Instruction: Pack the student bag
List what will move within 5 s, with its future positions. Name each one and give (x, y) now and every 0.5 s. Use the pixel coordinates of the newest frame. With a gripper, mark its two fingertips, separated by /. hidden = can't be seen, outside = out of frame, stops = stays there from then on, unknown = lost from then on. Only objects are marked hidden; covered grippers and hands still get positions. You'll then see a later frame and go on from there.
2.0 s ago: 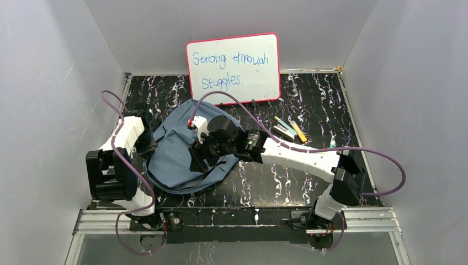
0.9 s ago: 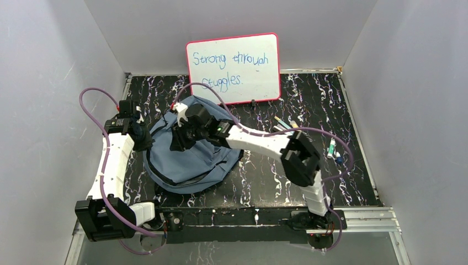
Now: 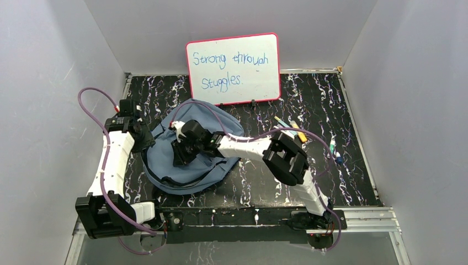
blue backpack: (192, 147) (192, 147) (192, 147) (192, 147) (193, 147) (207, 140) (227, 134) (229, 146) stops
robot's left gripper: (142, 150)/(150, 146) (163, 146)/(172, 142) (148, 150)/(163, 143) (140, 179)/(158, 162) (155, 184)/(164, 171) (161, 161)/(162, 159) (176, 149)/(178, 148) (163, 150)/(178, 142) (188, 156)/(202, 149) (228, 182)/(244, 178) (237, 181)/(250, 173)
robot's right gripper: (174, 164)/(177, 161) (209, 145)/(221, 138) (230, 117)/(246, 112) (222, 127)/(233, 122) (225, 125)/(229, 123) (232, 112)/(232, 112) (270, 129)/(270, 129) (272, 126)/(286, 124) (265, 139)/(277, 139) (264, 144)/(273, 146) (265, 145)/(274, 147)

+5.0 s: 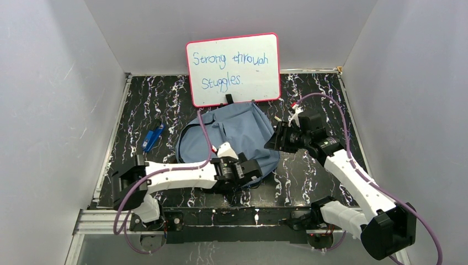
robot's left gripper: (238, 180)/(251, 173) (238, 180)/(248, 173) (233, 176)/(241, 169) (233, 178)/(236, 177) (228, 177)/(229, 176) (228, 176)/(229, 175) (230, 176)/(231, 176) (223, 178)/(225, 177) (197, 178)/(198, 178) (180, 165)/(181, 165) (186, 160)/(188, 160)
robot's right gripper: (265, 145)/(274, 147) (266, 147)/(275, 148) (266, 147)/(275, 148) (266, 148)/(275, 149) (265, 148)/(275, 150) (267, 148)/(278, 150) (271, 155)/(285, 160) (277, 157)/(277, 157) (282, 155)/(282, 155) (283, 154)/(283, 154) (274, 135)/(284, 134)

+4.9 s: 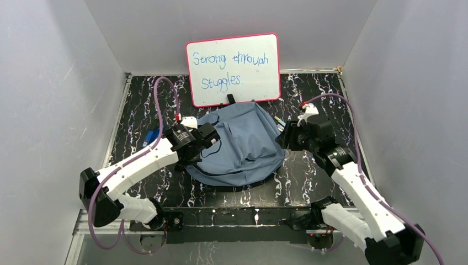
robot's left gripper: (185, 160)/(187, 160) (181, 164)/(189, 162) (169, 158)/(178, 151) (159, 161)/(168, 152) (158, 163)/(166, 153) (156, 166)/(164, 156) (167, 168)/(177, 160) (181, 169)/(190, 162) (181, 164)/(191, 157) (187, 159)/(188, 158) (187, 162)/(188, 161)
robot's right gripper: (276, 138)/(286, 138) (255, 142)/(262, 133) (209, 181)/(204, 163) (190, 178)/(183, 164) (184, 178)/(180, 170) (181, 173)/(181, 173) (176, 156)/(176, 156) (173, 143)/(173, 143) (172, 144)/(172, 144) (172, 145)/(172, 145) (178, 127)/(178, 127)

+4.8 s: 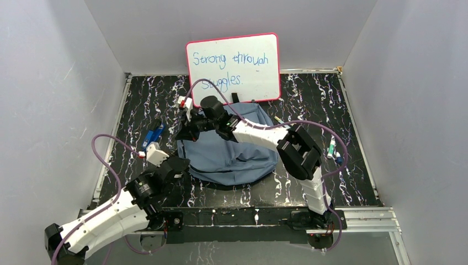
blue backpack: (228, 143) (228, 144) (227, 145) (228, 146) (229, 153) (232, 158) (233, 161) (233, 163) stops
robot's left gripper: (187, 161)/(188, 160) (185, 166)/(186, 165) (184, 167)/(185, 166) (179, 168)/(184, 163) (179, 147)/(190, 144) (186, 145)/(199, 145) (189, 148)/(201, 149) (195, 148)/(197, 148) (193, 149)/(195, 149) (189, 151)/(191, 151) (186, 152)/(188, 152)
robot's right gripper: (176, 136)/(176, 136) (182, 115)/(182, 115) (195, 105)/(195, 105) (201, 107)/(201, 107) (194, 114)/(194, 114) (191, 120)/(191, 120) (191, 123)/(191, 123) (194, 126)/(194, 126) (199, 120)/(199, 120) (207, 118)/(207, 118) (211, 117)/(211, 117)

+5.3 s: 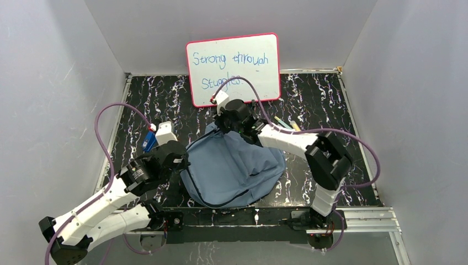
blue backpack: (232, 166) (233, 167) (229, 163) (222, 156) (216, 154) (216, 154) (216, 154) (216, 154) (216, 152) stops
robot's left gripper: (185, 154)/(186, 153) (184, 156)/(186, 156) (185, 152)/(186, 152) (175, 126)/(177, 125) (172, 126)/(185, 122) (194, 164)/(204, 159) (193, 167)/(203, 161) (193, 167)/(203, 161) (193, 167)/(203, 162) (191, 171)/(202, 166) (200, 159)/(211, 158)
robot's right gripper: (218, 121)/(218, 121) (223, 124)/(223, 124) (239, 114)/(252, 107) (255, 144)/(268, 138) (237, 162)/(244, 152) (222, 172)/(226, 161) (220, 177)/(224, 166) (223, 170)/(223, 169) (222, 164)/(222, 164) (220, 158)/(220, 158) (219, 164)/(219, 164)

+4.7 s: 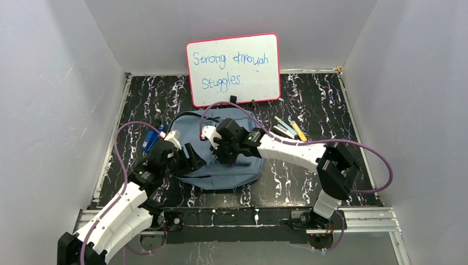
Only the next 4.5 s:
robot's left gripper: (195, 166)/(206, 162) (203, 160)/(214, 161) (211, 162)/(213, 162) (212, 164)/(213, 164) (212, 163)/(213, 164) (209, 165)/(210, 165) (207, 166)/(208, 166) (202, 161)/(211, 160) stops
robot's right gripper: (221, 162)/(221, 162) (218, 163)/(218, 163) (219, 163)/(219, 163) (217, 164)/(217, 164) (219, 152)/(219, 152) (217, 132)/(217, 132) (223, 121)/(223, 121) (224, 128)/(229, 124) (229, 134)/(241, 130) (221, 143)/(236, 139)

